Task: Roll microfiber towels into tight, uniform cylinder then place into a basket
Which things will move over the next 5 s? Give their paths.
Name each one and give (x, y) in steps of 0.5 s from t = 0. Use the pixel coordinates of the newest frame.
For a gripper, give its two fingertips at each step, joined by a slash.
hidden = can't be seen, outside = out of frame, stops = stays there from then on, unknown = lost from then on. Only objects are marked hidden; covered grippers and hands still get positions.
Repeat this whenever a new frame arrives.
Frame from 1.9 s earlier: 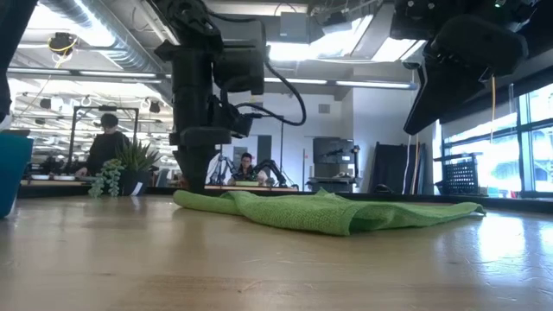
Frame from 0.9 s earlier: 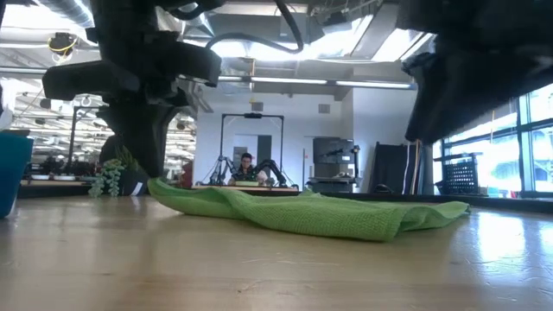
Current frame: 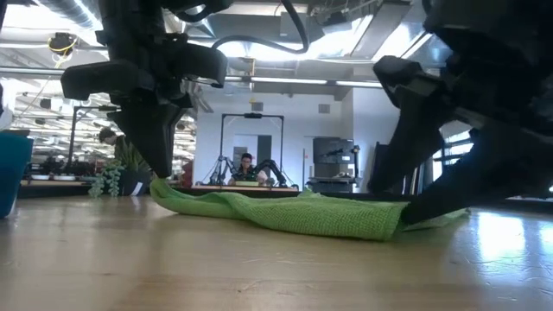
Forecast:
green microfiber towel: (316, 214) (317, 209) (339, 190) (363, 190) (380, 182) (387, 184) (393, 187) (394, 188) (392, 190) (389, 191) (389, 197)
robot's left gripper: (166, 175)/(166, 175) (166, 175)/(166, 175) (163, 170)/(163, 171) (220, 128)/(220, 128) (263, 120)/(263, 120) (278, 123)/(278, 123) (288, 130)/(288, 130) (291, 141)/(291, 141) (290, 144)/(290, 144) stops
robot's right gripper: (400, 218)/(371, 190) (374, 202)/(371, 199) (406, 141)/(405, 141) (442, 141)/(441, 141) (447, 126)/(447, 126) (447, 136)/(447, 135) (452, 154)/(453, 154) (454, 159)/(454, 158) (450, 164)/(455, 157) (439, 157)/(451, 147) (444, 162)/(456, 151)

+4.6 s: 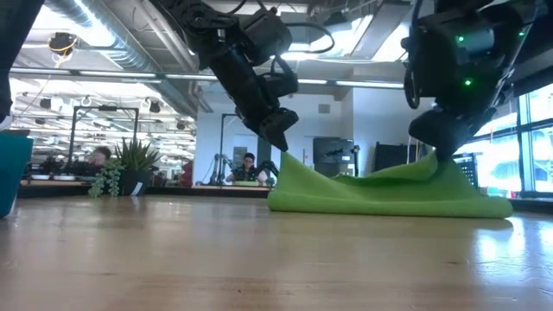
green microfiber towel: (389, 192) (389, 198) (389, 204) (373, 203) (349, 203) (344, 203) (334, 203) (339, 204) (347, 206) (343, 206) (338, 206)
robot's left gripper: (286, 146)/(286, 146) (286, 144)/(288, 146) (299, 169)/(302, 169) (278, 202)/(279, 204) (281, 204)/(281, 207) (277, 172)/(279, 175) (271, 204)/(272, 207) (288, 200)/(289, 203) (304, 150)/(307, 152) (310, 187)/(312, 190) (299, 185)/(301, 189)
robot's right gripper: (440, 158)/(452, 148) (444, 163)/(457, 152) (417, 194)/(426, 190) (425, 220)/(434, 215) (411, 209)/(416, 200) (382, 194)/(387, 191) (395, 211)/(401, 206) (388, 201)/(393, 194) (372, 185)/(377, 182) (371, 208)/(376, 202) (369, 211)/(374, 205)

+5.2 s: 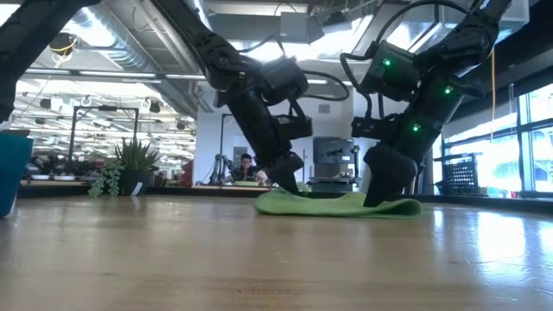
green microfiber towel: (337, 206) (340, 206) (345, 206) (345, 206) (342, 205) (339, 196) (341, 182) (341, 184) (338, 190) (336, 188) (336, 194)
robot's left gripper: (294, 185)/(297, 188) (285, 170)/(289, 173) (275, 139)/(277, 142) (275, 114)/(277, 116) (273, 113)/(275, 115) stops
robot's right gripper: (369, 211)/(374, 205) (371, 208)/(375, 202) (385, 169)/(377, 161) (434, 206)/(407, 192) (420, 218)/(402, 206) (397, 194)/(396, 193) (367, 158)/(367, 158) (360, 159)/(360, 159) (359, 172)/(359, 171) (356, 168)/(356, 167) (353, 168)/(357, 165)

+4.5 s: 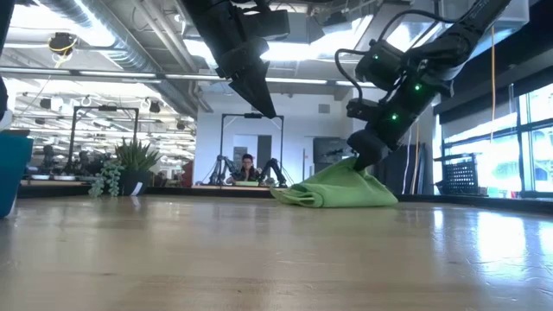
green microfiber towel: (336, 188) (336, 194) (336, 198) (337, 198) (325, 198) (310, 200) (299, 201) (297, 201) (297, 201) (295, 201) (292, 200)
robot's left gripper: (271, 113)/(273, 114) (271, 113)/(273, 114) (271, 113)/(273, 114) (271, 113)/(273, 114) (261, 118)/(262, 119) (230, 125)/(229, 127) (222, 114)/(219, 115) (214, 108)/(210, 109) (217, 111)/(213, 111) (218, 110)/(214, 111) (242, 97)/(241, 96)
robot's right gripper: (356, 168)/(356, 167) (353, 168)/(357, 165) (352, 163)/(359, 161) (361, 187)/(371, 186) (363, 208)/(376, 212) (341, 193)/(354, 206) (330, 140)/(336, 150) (361, 152)/(352, 146) (362, 201)/(345, 187) (356, 223)/(345, 213) (352, 220)/(351, 220)

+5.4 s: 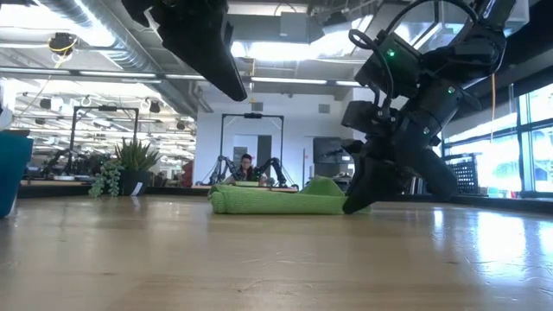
green microfiber towel: (290, 200) (290, 200) (290, 200) (289, 199) (286, 196) (286, 195) (289, 194) (294, 198) (297, 198) (299, 196) (302, 195)
robot's left gripper: (242, 97)/(240, 96) (241, 147)/(239, 151) (230, 211)/(224, 222) (226, 216)/(226, 216) (251, 180)/(251, 180) (246, 175)/(246, 175) (245, 177)/(245, 177) (247, 185)/(247, 185) (248, 211)/(248, 211) stops
robot's right gripper: (348, 218)/(348, 218) (348, 218)/(347, 217) (345, 215)/(344, 215) (345, 216)/(345, 215) (347, 217)/(347, 217) (348, 218)/(347, 217) (348, 218)/(348, 217) (347, 217)/(346, 217) (346, 207)/(345, 207) (341, 173)/(341, 174) (333, 173)/(334, 174)

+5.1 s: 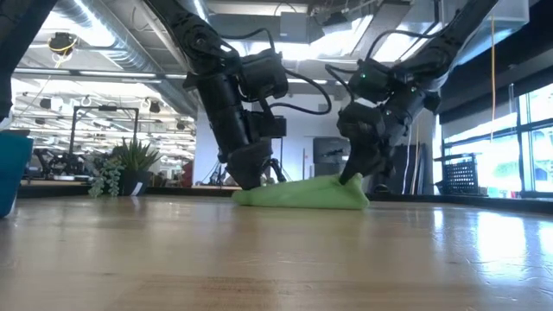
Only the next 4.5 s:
robot's left gripper: (250, 212)/(250, 212) (247, 199)/(247, 199) (255, 183)/(255, 183) (252, 199)/(252, 199) (248, 193)/(252, 197) (260, 143)/(264, 145) (266, 196)/(268, 199) (258, 206)/(260, 209) stops
robot's right gripper: (341, 181)/(341, 182) (345, 204)/(345, 205) (345, 206)/(345, 206) (342, 204)/(344, 206) (339, 201)/(345, 208) (341, 202)/(346, 209) (340, 201)/(345, 208) (362, 178)/(362, 183) (345, 183)/(338, 178) (346, 216)/(340, 207)

